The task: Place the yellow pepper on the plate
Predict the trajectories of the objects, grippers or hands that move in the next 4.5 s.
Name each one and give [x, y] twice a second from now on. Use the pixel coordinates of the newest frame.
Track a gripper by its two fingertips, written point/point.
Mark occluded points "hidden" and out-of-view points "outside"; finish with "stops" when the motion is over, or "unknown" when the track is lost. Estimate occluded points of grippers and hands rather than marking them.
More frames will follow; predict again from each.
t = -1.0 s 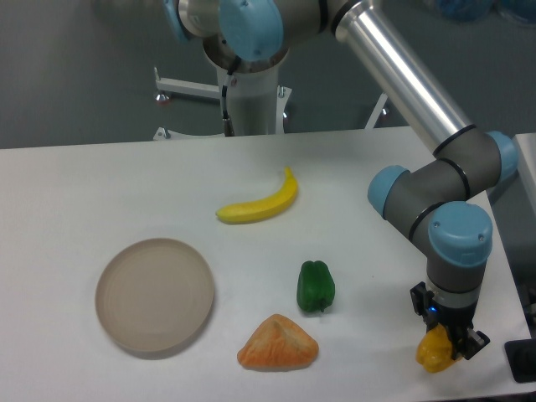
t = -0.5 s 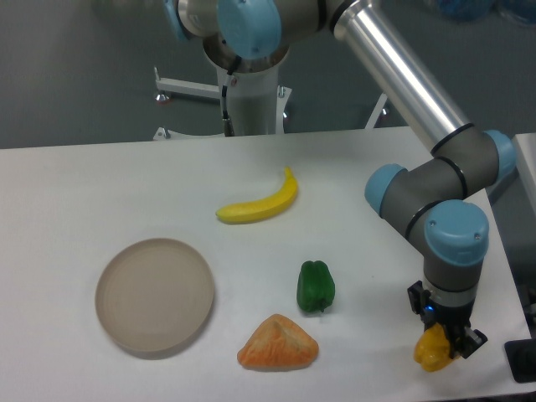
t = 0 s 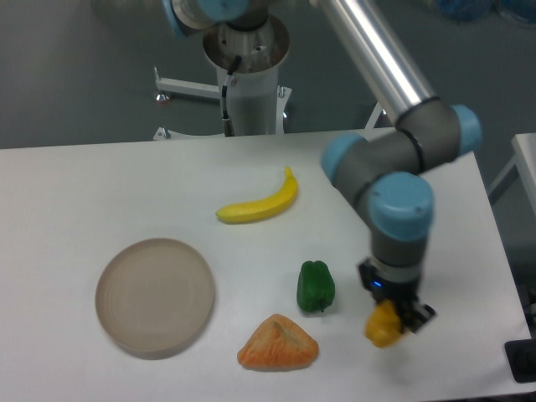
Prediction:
yellow pepper: [385, 324] [286, 268] [211, 268] [175, 271] [155, 274] stops
gripper: [409, 331]/[387, 311] [305, 265]/[284, 250] [218, 264]/[196, 252] [179, 270]/[159, 257] [164, 273]/[146, 259] [164, 274]/[146, 261] [162, 275]/[143, 261] [166, 278]/[133, 252] [216, 273]/[181, 247] [311, 271]/[277, 239]

